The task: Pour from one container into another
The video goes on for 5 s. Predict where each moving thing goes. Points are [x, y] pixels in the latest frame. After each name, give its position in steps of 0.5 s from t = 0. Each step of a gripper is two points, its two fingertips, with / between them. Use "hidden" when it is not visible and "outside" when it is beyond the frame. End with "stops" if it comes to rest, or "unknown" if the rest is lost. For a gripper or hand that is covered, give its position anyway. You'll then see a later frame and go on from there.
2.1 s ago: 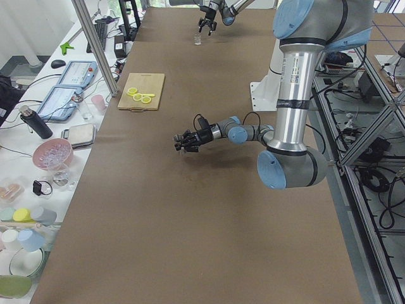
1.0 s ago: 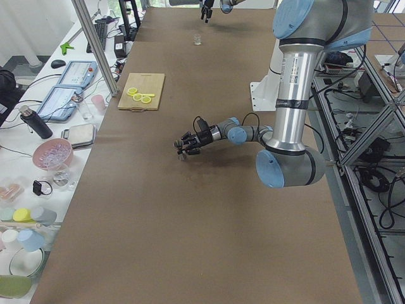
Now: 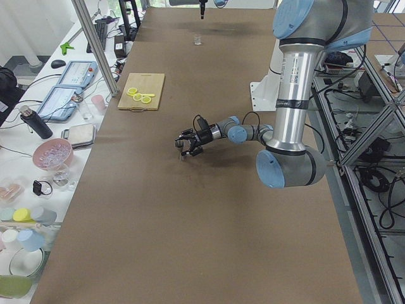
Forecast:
robot's left gripper: [181, 155]/[175, 142] [181, 153]/[176, 140] [182, 150]/[177, 137] [183, 141]/[178, 129] [182, 132]/[178, 121] [182, 124]/[180, 114] [183, 113]/[188, 104] [173, 115]/[183, 106] [164, 141]/[177, 130] [171, 177]/[183, 163] [190, 211]/[199, 191]
robot's right gripper: [203, 20]/[203, 16] [201, 17]/[203, 12] [207, 14]/[209, 8] [209, 11]/[210, 6] stops

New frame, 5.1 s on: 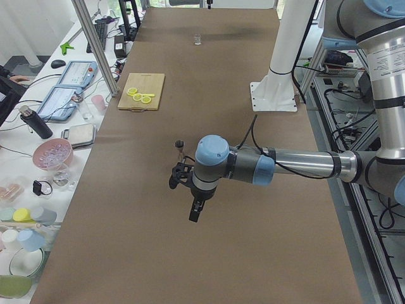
robot's left gripper: [194, 218]/[202, 197] [211, 230]/[214, 206] [214, 229]/[215, 205] [215, 231]/[216, 206] [213, 229]/[215, 205] stops

